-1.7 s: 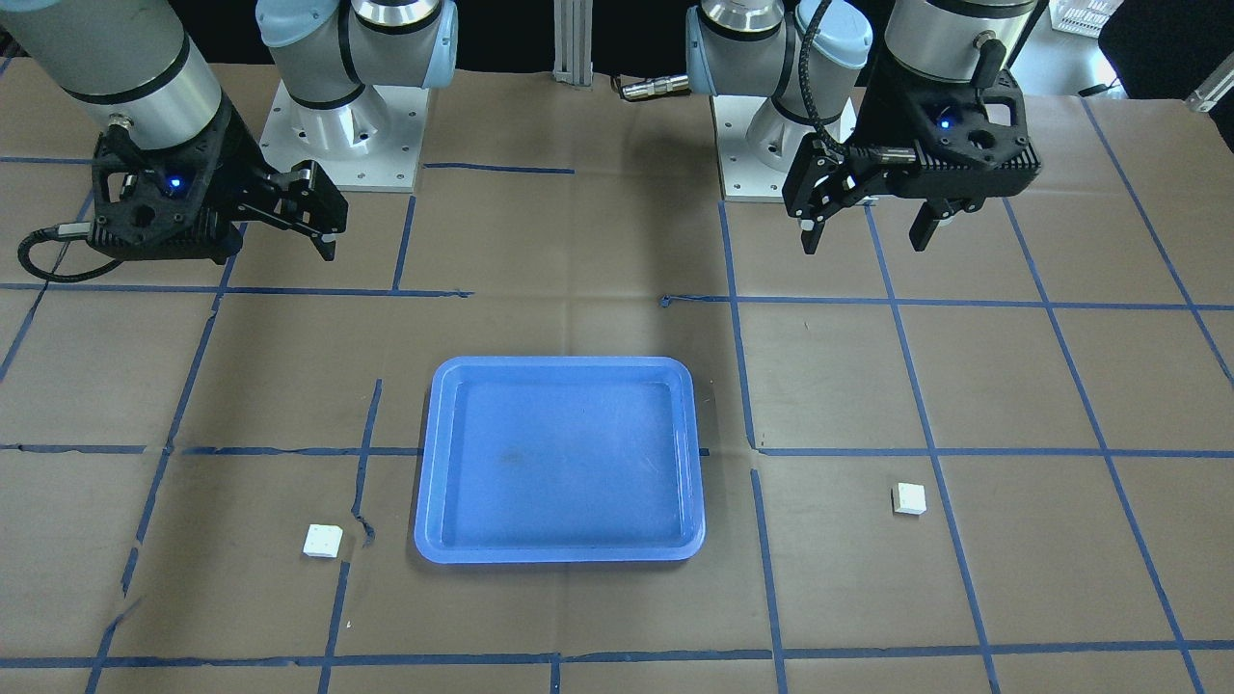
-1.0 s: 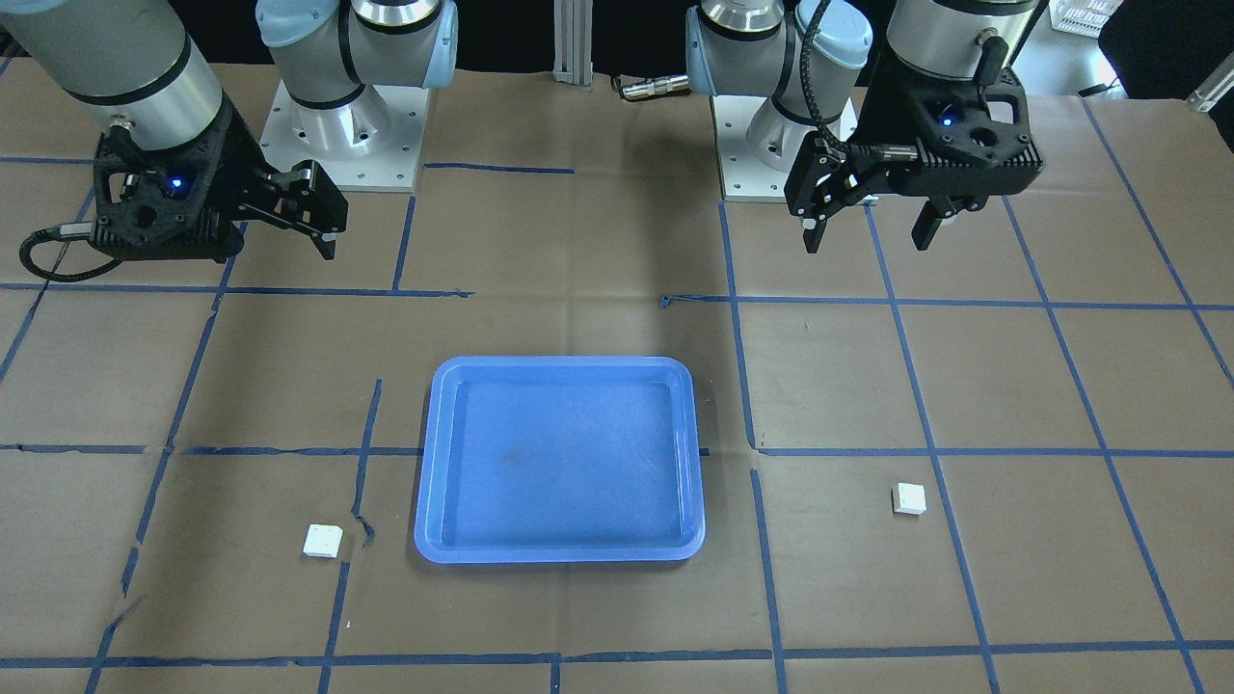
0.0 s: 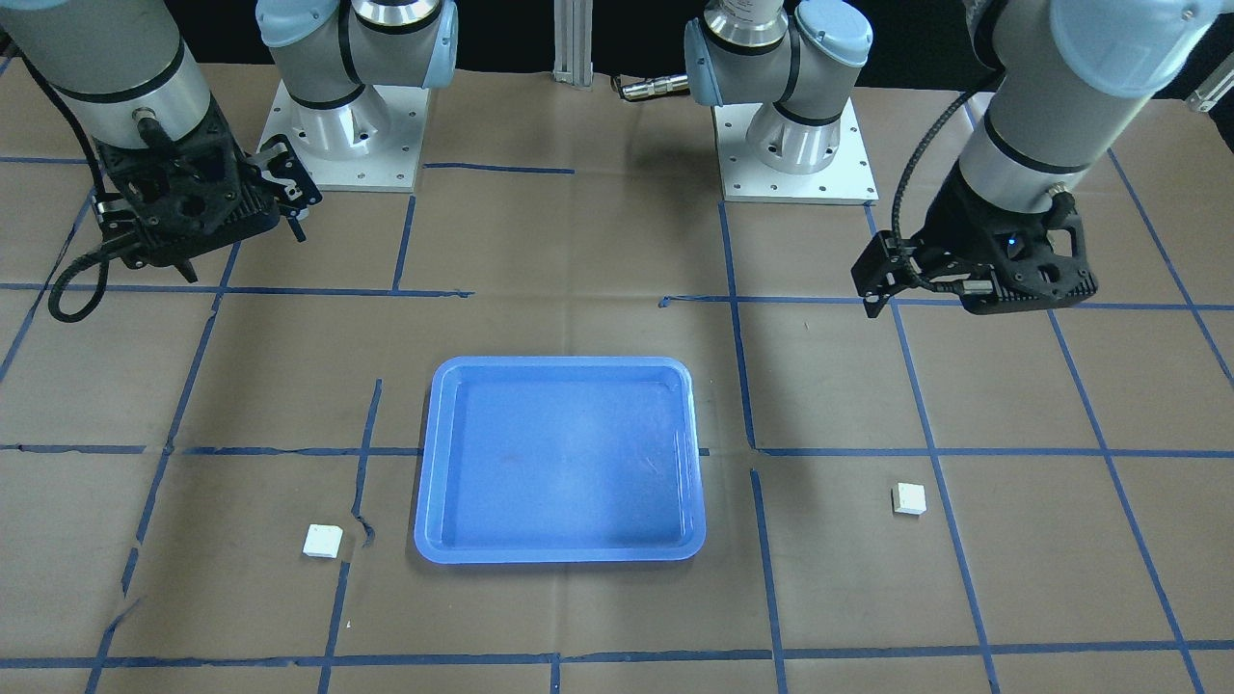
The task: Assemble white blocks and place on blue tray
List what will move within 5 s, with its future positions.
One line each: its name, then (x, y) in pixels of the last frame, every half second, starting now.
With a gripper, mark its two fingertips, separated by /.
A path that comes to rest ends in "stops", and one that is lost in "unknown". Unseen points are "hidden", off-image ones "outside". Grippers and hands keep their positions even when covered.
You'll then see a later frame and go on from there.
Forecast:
small white block: (322, 542) (322, 542) (322, 542) (322, 542) (322, 542) (322, 542) (322, 542) (322, 542) (314, 542) (300, 544) (286, 545)
small white block: (908, 499) (908, 499) (908, 499) (908, 499) (908, 499) hidden hidden hidden (692, 464) (641, 456) (590, 449)
robot's left gripper: (959, 304)/(872, 311) (990, 388)/(910, 379) (973, 464)/(898, 452) (951, 494)/(881, 480) (938, 500)/(872, 485) (918, 501)/(892, 494) (918, 511)/(894, 494) (802, 499)/(786, 473) (670, 463)/(666, 436) (606, 444)/(607, 419) (588, 452)/(587, 428)
robot's right gripper: (298, 238)/(200, 275) (246, 273)/(176, 343) (203, 334)/(173, 420) (236, 410)/(213, 496) (266, 473)/(241, 557) (315, 491)/(293, 568) (331, 498)/(310, 572) (337, 497)/(317, 565) (336, 511)/(323, 558) (326, 531)/(317, 560) (301, 535)/(290, 565)

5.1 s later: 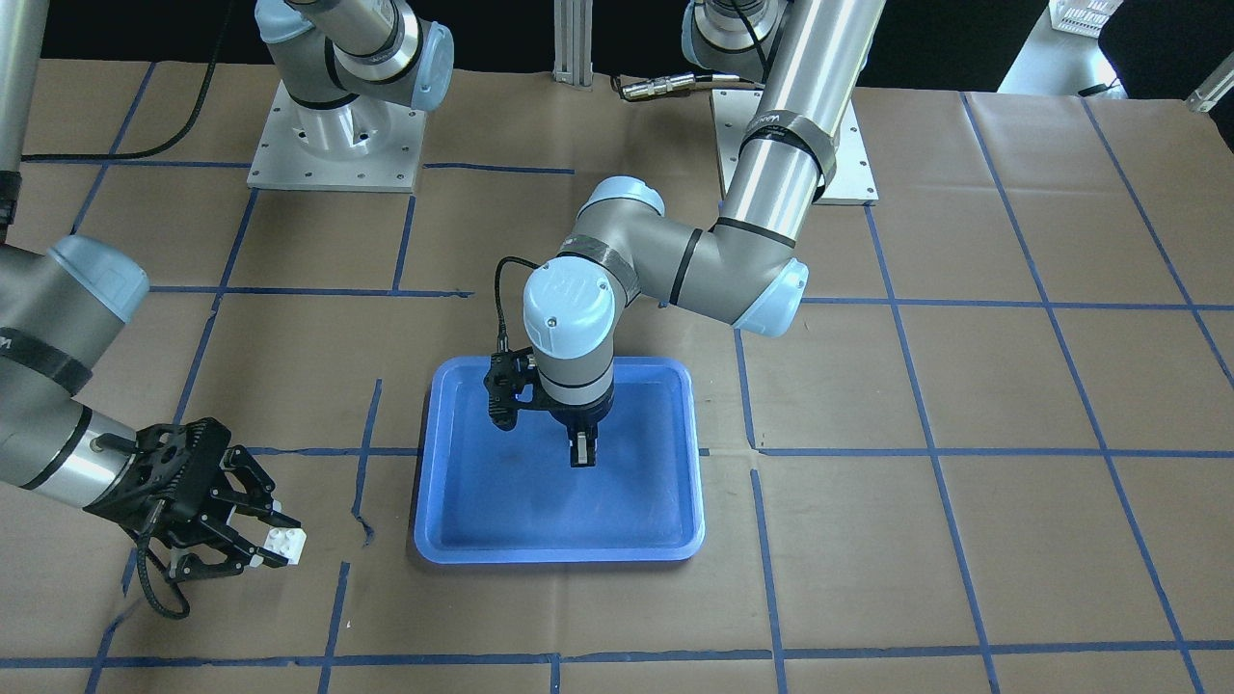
small white block: (283, 546) (287, 457) (311, 443) (336, 431) (400, 431) (469, 434) (528, 441) (535, 440) (545, 438) stops
robot's left gripper: (586, 452)/(585, 428) (582, 459)/(581, 428) (584, 465)/(581, 413) (666, 425)/(648, 365) (785, 351)/(725, 303) (848, 327)/(756, 314) (856, 304)/(766, 311) (868, 276)/(778, 284) (872, 271)/(783, 280) (872, 279)/(783, 288) (871, 283)/(783, 291)
robot's right gripper: (297, 527)/(286, 557) (302, 444)/(292, 475) (334, 418)/(328, 446) (346, 417)/(340, 444) (381, 414)/(376, 441) (485, 423)/(481, 450) (538, 431)/(536, 456) (542, 428)/(540, 452) (553, 425)/(552, 449) stops

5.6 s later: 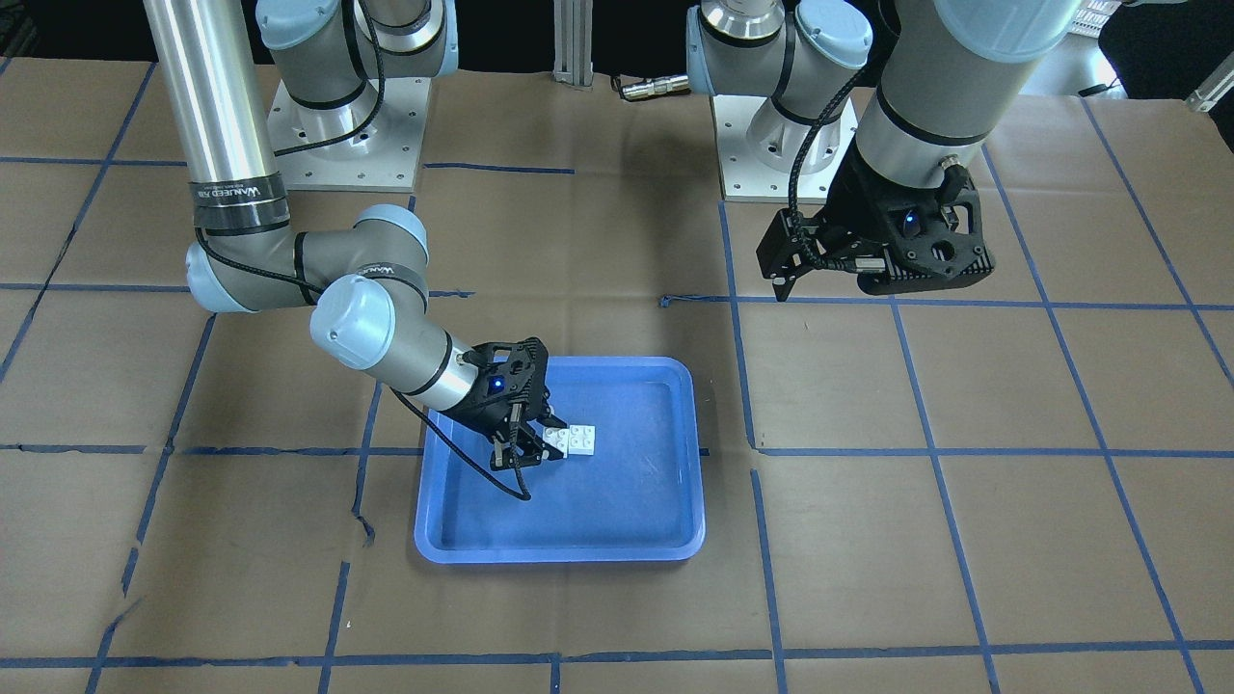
robot's right gripper: (562, 430)/(559, 455) (563, 431)/(560, 455) (563, 429)/(559, 454) (562, 428)/(559, 452) (564, 426)/(561, 451) (566, 425)/(564, 450) (567, 425)/(564, 449) (566, 424)/(563, 450) (567, 421)/(563, 452) (566, 412)/(559, 463) (547, 404)/(529, 475)

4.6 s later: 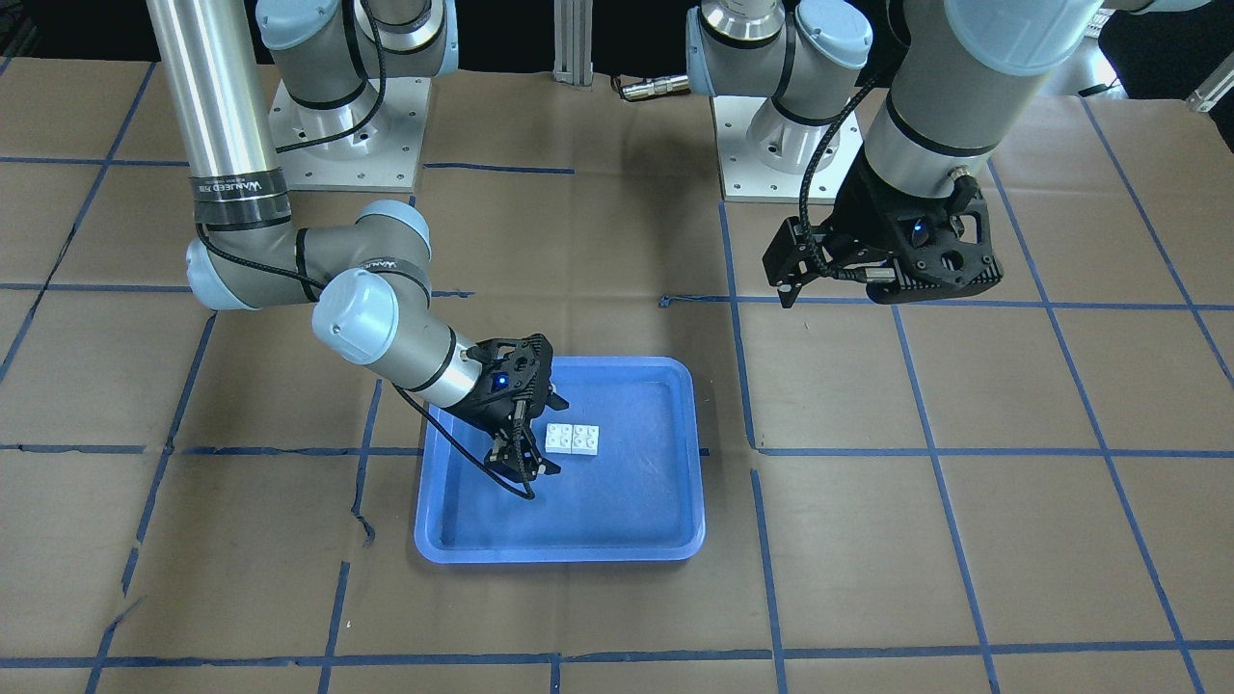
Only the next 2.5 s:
robot's right gripper: (565, 412)/(557, 467) (534, 398)/(513, 469) (427, 352)/(377, 423) (342, 315)/(253, 351) (309, 244)/(209, 246) (324, 229)/(230, 218)

